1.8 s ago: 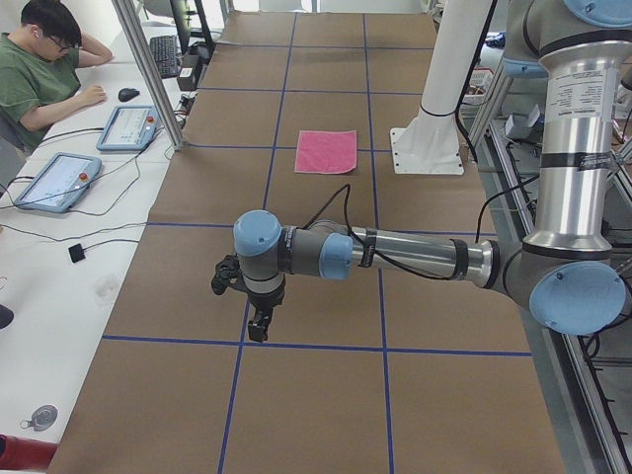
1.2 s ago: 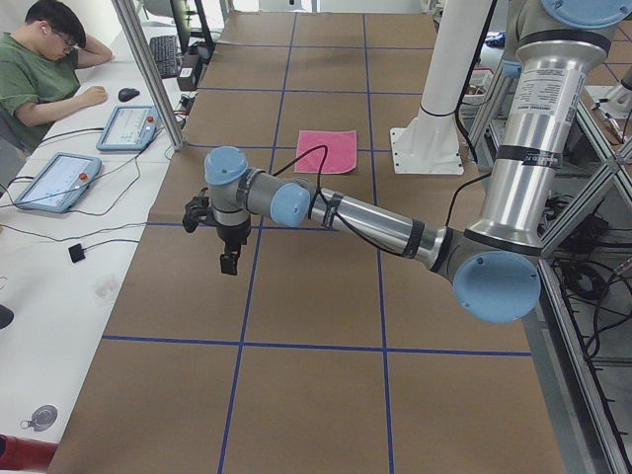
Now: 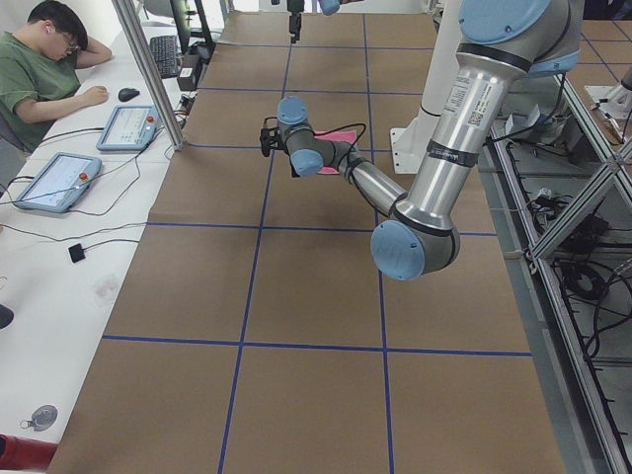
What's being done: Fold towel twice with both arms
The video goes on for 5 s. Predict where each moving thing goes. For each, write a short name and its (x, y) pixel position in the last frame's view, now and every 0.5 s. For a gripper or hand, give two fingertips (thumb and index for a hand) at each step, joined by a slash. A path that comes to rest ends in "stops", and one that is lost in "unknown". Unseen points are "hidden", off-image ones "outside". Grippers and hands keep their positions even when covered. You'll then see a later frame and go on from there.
robot's left gripper: (293, 175)/(293, 152) (316, 162)/(312, 140) (334, 163)/(329, 142) (347, 170)/(343, 151) (350, 172)/(346, 157) (351, 171)/(350, 163) stops
robot's right gripper: (295, 41)/(299, 38) (297, 57)/(303, 57) (310, 70)/(315, 70) (324, 83)/(328, 83) (329, 87)/(333, 86) (332, 89)/(335, 88) (334, 90)/(337, 89) (338, 93)/(341, 92) (344, 101)/(346, 99) (348, 115)/(352, 112) (349, 125)/(353, 122)

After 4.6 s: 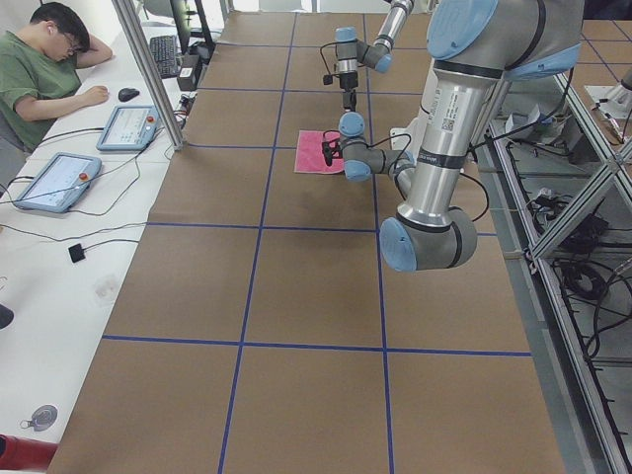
robot's left gripper: (351, 166)/(351, 166) (351, 166)/(351, 166) (351, 166)/(351, 166) (351, 167)/(351, 166) (351, 167)/(351, 166) (351, 166)/(351, 166) (351, 167)/(351, 166) (351, 166)/(351, 166) (351, 166)/(351, 166) (351, 161)/(351, 160) (344, 155)/(344, 155)
robot's right gripper: (350, 118)/(354, 115) (349, 127)/(353, 123) (348, 132)/(352, 128) (348, 134)/(352, 130) (350, 135)/(352, 133) (349, 132)/(352, 130) (349, 132)/(353, 129) (350, 135)/(354, 131) (352, 135)/(352, 135) (352, 133)/(352, 133) (343, 126)/(343, 126)

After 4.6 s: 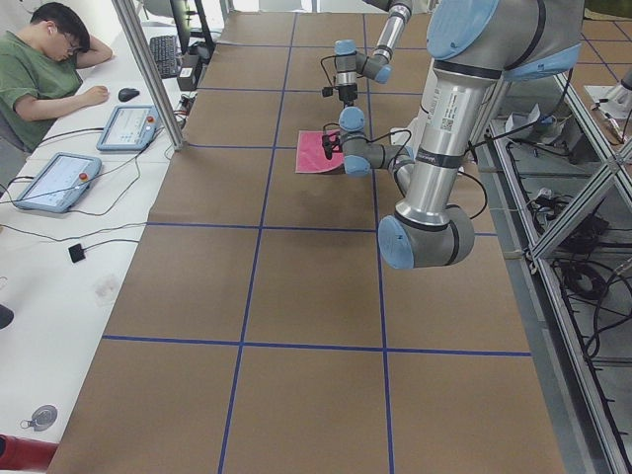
pink and grey towel: (325, 150) (319, 150) (314, 150) (312, 151) stops
hand on the left: (102, 88)/(108, 95) (102, 88)/(108, 95) (102, 88)/(108, 95) (101, 88)/(107, 95) (100, 89)/(106, 96) (93, 84)/(99, 91) (77, 72)/(83, 79) (68, 63)/(75, 69) (67, 55)/(76, 59) (72, 56)/(82, 60) (75, 60)/(84, 64)
hand on the right: outside outside outside outside outside (49, 12)/(43, 5) (49, 19)/(41, 11) (50, 29)/(42, 20) (53, 41)/(46, 32) (53, 38)/(47, 28) (50, 33)/(43, 23)
robot's left gripper: (351, 158)/(351, 158) (340, 153)/(340, 153) (322, 147)/(322, 146) (315, 153)/(315, 153) (312, 159)/(312, 159) (312, 161)/(312, 161) (311, 161)/(311, 161) stops
robot's right gripper: (351, 132)/(351, 132) (340, 124)/(340, 124) (328, 122)/(328, 122) (321, 125)/(321, 125) (317, 125)/(317, 125) (314, 125)/(314, 125) (311, 127)/(311, 127) stops

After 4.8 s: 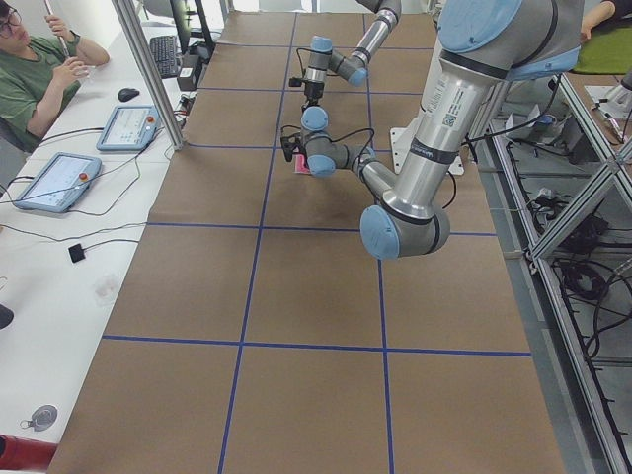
hand on the left: (76, 59)/(86, 64) (74, 60)/(82, 64) (72, 61)/(79, 64) (76, 68)/(83, 72) (79, 75)/(87, 79) (81, 76)/(89, 81) (80, 66)/(88, 72) (79, 57)/(87, 64) (84, 54)/(91, 61) stops
hand on the right: (52, 31)/(45, 19) (48, 35)/(40, 27) (44, 40)/(36, 35) (51, 48)/(44, 45) (57, 56)/(51, 55) (65, 63)/(61, 65) (74, 72)/(75, 75) (83, 80)/(89, 85) (87, 84)/(94, 89) stops
robot's left gripper: (307, 163)/(307, 162) (306, 162)/(306, 162) (308, 168)/(305, 156) (310, 170)/(304, 150) (311, 166)/(305, 145) (310, 165)/(304, 145) (309, 162)/(303, 142) (307, 157)/(301, 137) (305, 151)/(299, 132) (302, 146)/(296, 127) (298, 144)/(292, 125)
robot's right gripper: (308, 128)/(309, 128) (306, 129)/(307, 129) (302, 127)/(308, 126) (299, 124)/(308, 122) (293, 119)/(303, 118) (287, 112)/(297, 111) (282, 106)/(293, 105) (280, 103)/(291, 102) (278, 99)/(289, 98) stops

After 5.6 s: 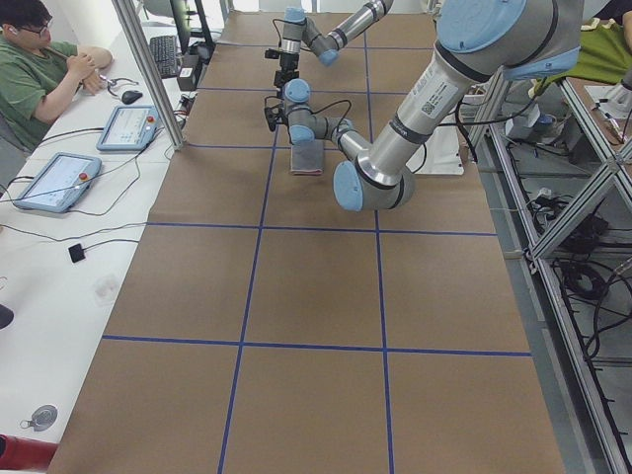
pink and grey towel: (307, 153) (307, 153) (307, 153) (307, 153) (307, 153) (307, 152) (308, 151) (308, 149) (319, 148) (335, 148) (352, 148)
second person's hand: outside outside outside outside outside outside outside (598, 52)/(592, 65) (592, 58)/(586, 69) (583, 66)/(575, 75) (573, 75)/(564, 81)
robot's left gripper: (288, 140)/(282, 120) (275, 140)/(269, 120) (270, 142)/(264, 122) (267, 146)/(260, 125) (266, 149)/(259, 128) stops
robot's right gripper: (281, 97)/(292, 96) (291, 99)/(302, 97) (296, 111)/(307, 107) (300, 125)/(311, 119) (307, 132)/(317, 125) (311, 136)/(320, 128) (315, 135)/(319, 132) (317, 126)/(317, 125) (318, 117)/(318, 117) (342, 116)/(342, 116) (371, 129)/(372, 128)

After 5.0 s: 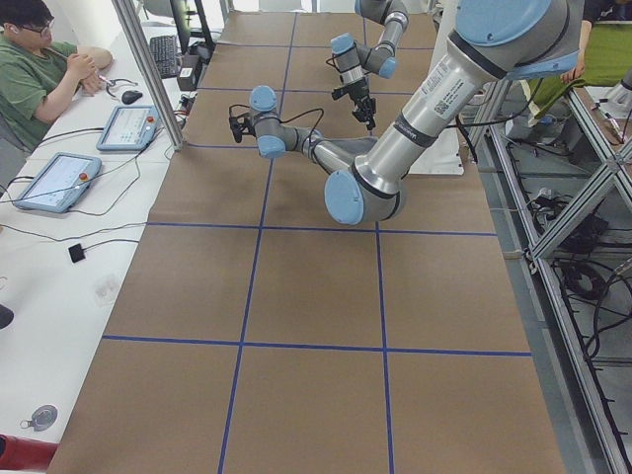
second person's hand: (573, 75)/(564, 81) outside outside outside (602, 26)/(597, 33) (616, 28)/(620, 35) outside outside outside outside outside
robot's left gripper: (262, 152)/(256, 132) (262, 153)/(256, 132) (275, 157)/(269, 136) (302, 158)/(301, 137) (314, 156)/(314, 136) (318, 158)/(319, 139) (320, 162)/(321, 144) (323, 159)/(323, 150) (325, 153)/(325, 152) (321, 142)/(321, 142) (302, 135)/(302, 135)
robot's right gripper: (372, 129)/(372, 128) (360, 127)/(371, 120) (336, 114)/(349, 108) (314, 97)/(327, 93) (309, 93)/(322, 89) stops

